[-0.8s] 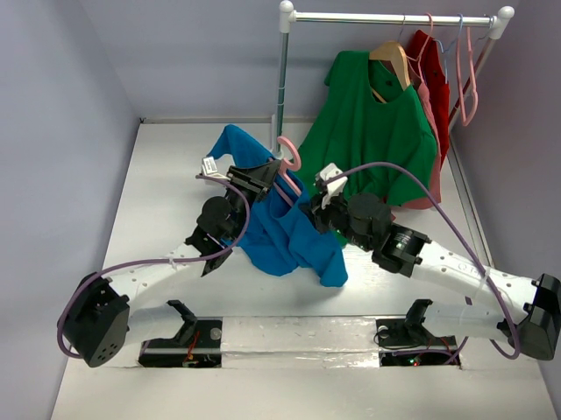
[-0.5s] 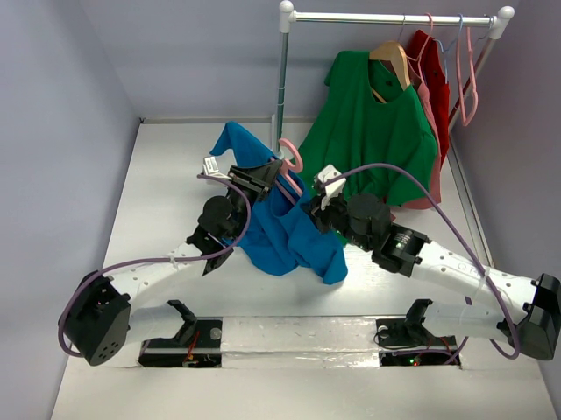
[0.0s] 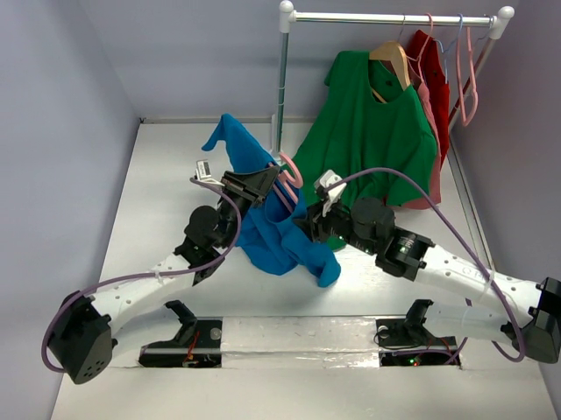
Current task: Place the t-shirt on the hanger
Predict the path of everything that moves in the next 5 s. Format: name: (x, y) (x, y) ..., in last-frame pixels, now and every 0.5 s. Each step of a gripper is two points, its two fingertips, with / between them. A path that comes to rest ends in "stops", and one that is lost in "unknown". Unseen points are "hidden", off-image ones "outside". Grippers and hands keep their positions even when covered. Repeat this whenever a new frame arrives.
blue t-shirt: (273, 209) (273, 211) (273, 212) (276, 214) (282, 216) (299, 208) (315, 176) (323, 150) (321, 134) (320, 119) (319, 115)
thick pink plastic hanger: (279, 184) (279, 186) (279, 189) (282, 191) (290, 191) (313, 171) (340, 127) (349, 93) (348, 76) (347, 61) (345, 60)
robot's left gripper: (276, 167)/(277, 165) (277, 169)/(278, 167) (276, 171)/(277, 169) (283, 173)/(284, 172) (284, 174)/(287, 171) (264, 159)/(276, 157) (219, 169)/(239, 171) (229, 190)/(253, 190) (229, 197)/(256, 197) stops
robot's right gripper: (291, 219)/(298, 211) (291, 221)/(305, 204) (297, 225)/(310, 207) (295, 229)/(307, 213) (306, 214)/(307, 213) (329, 197)/(330, 196) (354, 147)/(355, 147) (366, 115)/(368, 115) (356, 92)/(358, 92) (353, 80)/(355, 80) (350, 77)/(352, 77)

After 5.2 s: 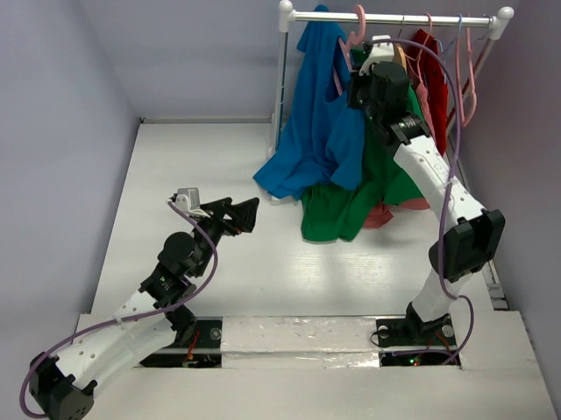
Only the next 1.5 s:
robot's left gripper: (231, 197)/(257, 198) (230, 197)/(257, 197) (229, 197)/(255, 197) (215, 185)/(237, 187)
robot's right gripper: (350, 83)/(351, 83) (351, 84)/(376, 83) (382, 109)/(415, 109) (459, 175)/(484, 170)

